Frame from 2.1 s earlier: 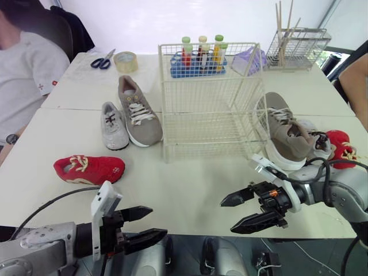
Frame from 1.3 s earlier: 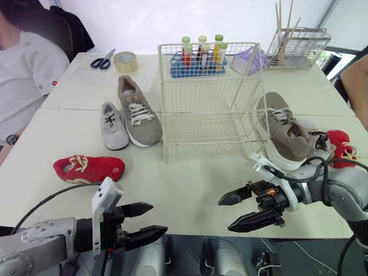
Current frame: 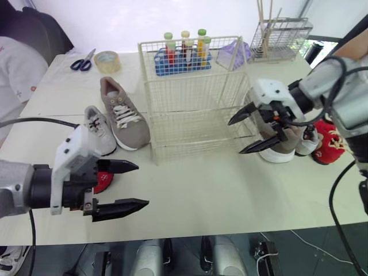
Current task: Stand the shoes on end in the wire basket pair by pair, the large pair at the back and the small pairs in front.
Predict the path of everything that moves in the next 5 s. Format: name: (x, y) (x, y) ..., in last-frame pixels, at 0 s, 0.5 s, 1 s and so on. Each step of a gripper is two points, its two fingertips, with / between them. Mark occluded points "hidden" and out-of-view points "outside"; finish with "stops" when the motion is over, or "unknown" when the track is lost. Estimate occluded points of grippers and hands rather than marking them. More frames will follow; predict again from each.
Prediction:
white wire basket: (198, 101) (202, 101) (209, 103) (208, 108) (210, 108) (212, 109) (212, 110) (210, 110) (208, 110) (205, 110) (205, 110)
large grey sneaker: (273, 124) (274, 125) (277, 126) (276, 125) (276, 126) (278, 128) (278, 128) (274, 125) (270, 122) (266, 118) (265, 106)
large grey sneaker: (125, 114) (127, 114) (129, 113) (128, 114) (130, 113) (133, 113) (135, 114) (134, 114) (131, 114) (128, 116) (127, 116)
left gripper: (139, 167)/(149, 202) (145, 171)/(159, 203) (147, 169)/(160, 198) (155, 166)/(165, 195) (160, 170)/(169, 199) (185, 166)/(202, 191) (195, 177)/(216, 201) (195, 175)/(219, 197) (194, 172)/(217, 193) (190, 178)/(212, 200) (182, 178)/(203, 199)
right gripper: (228, 124)/(239, 153) (229, 139)/(231, 152) (230, 149)/(228, 155) (230, 153)/(229, 161) (245, 135)/(247, 152) (298, 129)/(283, 142) (310, 147)/(286, 152) (298, 145)/(274, 147) (301, 136)/(277, 138) (286, 129)/(269, 132) (289, 112)/(277, 114)

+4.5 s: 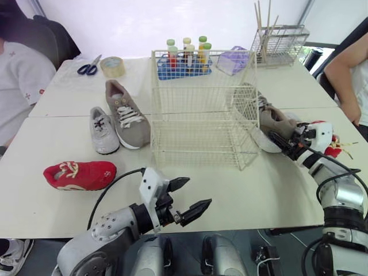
large grey sneaker: (266, 118) (265, 106) (265, 98) hidden (155, 68) (167, 110) (179, 120) (186, 124) (186, 101) (181, 43) (204, 45)
small white shoe: (301, 133) (299, 132) (296, 130) (295, 129) (297, 130) (298, 130) (297, 129) (297, 129) (299, 131) (301, 133) (301, 133)
left gripper: (190, 178)/(212, 200) (182, 178)/(203, 199) (175, 177)/(194, 197) (152, 186)/(171, 203) (123, 202)/(143, 212) outside (125, 119)/(124, 139) (131, 124)/(132, 144) (141, 120)/(146, 133) (152, 94)/(162, 94) (172, 96)/(183, 93)
right gripper: (286, 129)/(269, 132) (289, 112)/(277, 114) (292, 102)/(282, 103) outside (236, 21)/(231, 34) (245, 51)/(238, 72) (241, 66)/(243, 85) (242, 69)/(248, 87) (252, 62)/(260, 78) (273, 51)/(282, 62) (242, 59)/(236, 67)

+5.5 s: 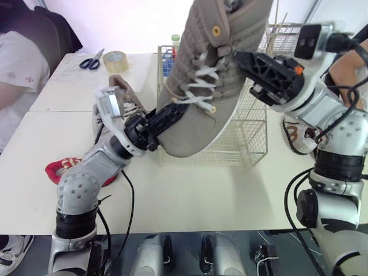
large grey sneaker: (216, 56) (219, 57) (249, 18) (251, 16) (240, 32) (238, 45) (241, 57) (242, 65) (241, 66) stops
large grey sneaker: (133, 112) (133, 112) (131, 112) (127, 113) stops
left gripper: (178, 102)/(189, 103) (176, 99)/(190, 105) (163, 104)/(185, 113) (157, 113)/(181, 123) (155, 118)/(178, 128) (155, 119)/(177, 127) (157, 119)/(178, 126) (158, 119)/(178, 125) (160, 119)/(181, 124) (162, 120)/(183, 124) (151, 115)/(164, 121)
right gripper: (239, 57)/(234, 54) (236, 51)/(228, 50) (268, 14)/(262, 14) (268, 8)/(262, 6) (252, 23)/(245, 24) (250, 37)/(241, 45) (255, 48)/(245, 63) (263, 54)/(251, 75) (273, 54)/(261, 76) (283, 54)/(270, 78) (273, 67)/(268, 97)

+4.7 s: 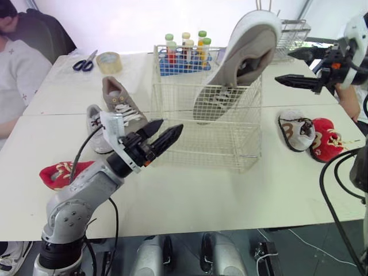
white wire basket: (206, 108) (207, 107) (207, 107) (207, 107) (207, 107) (211, 107) (216, 108) stops
large grey sneaker: (239, 67) (240, 67) (241, 66) (241, 66) (241, 66) (246, 67) (252, 68) stops
large grey sneaker: (127, 114) (127, 113) (126, 113) (126, 112) (123, 105) (112, 49) (150, 13) (191, 22) (196, 32) (193, 47) (191, 60)
small white shoe: (297, 131) (296, 131) (296, 131) (296, 131) (296, 131) (300, 133) (305, 136) stops
left gripper: (163, 120)/(183, 124) (143, 111)/(150, 119) (123, 103)/(118, 114) (116, 100)/(103, 109) (118, 96)/(110, 103) (97, 44)/(96, 47) (130, 0)/(133, 0) (169, 0)/(175, 0) (176, 13)/(186, 16) (174, 34)/(189, 43) (167, 56)/(189, 73)
right gripper: (287, 54)/(274, 79) (263, 75)/(264, 110) (238, 96)/(253, 141) (221, 113)/(244, 162) (220, 115)/(238, 163) (228, 99)/(237, 142) (260, 94)/(257, 127) (282, 116)/(272, 140) (284, 127)/(272, 145) (281, 124)/(269, 141) (278, 122)/(266, 138)

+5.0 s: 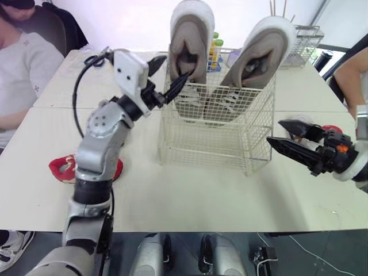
white wire basket: (216, 108) (214, 109) (214, 112) (213, 112) (211, 111) (210, 111) (209, 111) (208, 109) (207, 108) (204, 107) (204, 107)
large grey sneaker: (251, 71) (250, 71) (248, 74) (244, 74) (243, 74) (241, 73) (240, 73) (240, 71) (240, 70) (237, 69) (236, 68)
large grey sneaker: (191, 60) (189, 61) (189, 65) (185, 66) (183, 65) (181, 65) (179, 65) (178, 63) (177, 61) (173, 60) (172, 60)
small white shoe: (305, 136) (304, 136) (305, 136) (303, 135) (302, 134) (301, 133) (300, 132) (254, 110) (208, 88) (201, 112) (200, 121)
left gripper: (167, 56)/(189, 73) (127, 93)/(150, 102) (158, 143)/(183, 154) (180, 167)/(208, 185) (177, 166)/(204, 182) (173, 164)/(200, 180) (170, 162)/(196, 178) (135, 166)/(158, 180) (100, 171)/(120, 181) (126, 149)/(132, 165) (151, 126)/(149, 143)
right gripper: (278, 122)/(266, 138) (310, 120)/(300, 132) (358, 132)/(340, 130) (332, 154)/(304, 154) (324, 147)/(299, 149) (316, 139)/(293, 144) (308, 132)/(288, 139) (272, 109)/(258, 123) (236, 87)/(228, 107) (223, 85)/(236, 118) (218, 86)/(242, 121)

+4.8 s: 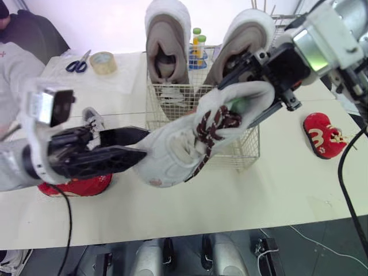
white wire basket: (202, 106) (205, 107) (209, 108) stops
large grey sneaker: (235, 68) (238, 69) (241, 70) stops
large grey sneaker: (170, 59) (174, 60) (179, 61) (183, 62) (183, 62) (182, 61) stops
small white shoe: (202, 132) (196, 104) (190, 75) (188, 52) (201, 52) (215, 56) (261, 77) (251, 93) (233, 113) stops
left gripper: (151, 132)/(147, 153) (151, 116)/(151, 128) (151, 100)/(155, 103) (153, 87)/(161, 83) (162, 92)/(172, 91) (160, 116)/(174, 127) (149, 137)/(159, 154) (166, 149)/(180, 167) (163, 150)/(177, 165) (158, 135)/(171, 148) (134, 125)/(141, 134)
right gripper: (218, 87)/(247, 128) (219, 84)/(235, 110) (219, 81)/(222, 93) (216, 73)/(209, 73) (202, 54)/(195, 51) (209, 62)/(201, 66) (256, 81)/(248, 91) (250, 90)/(244, 103) (246, 85)/(244, 110) (255, 63)/(256, 94) (245, 74)/(253, 111)

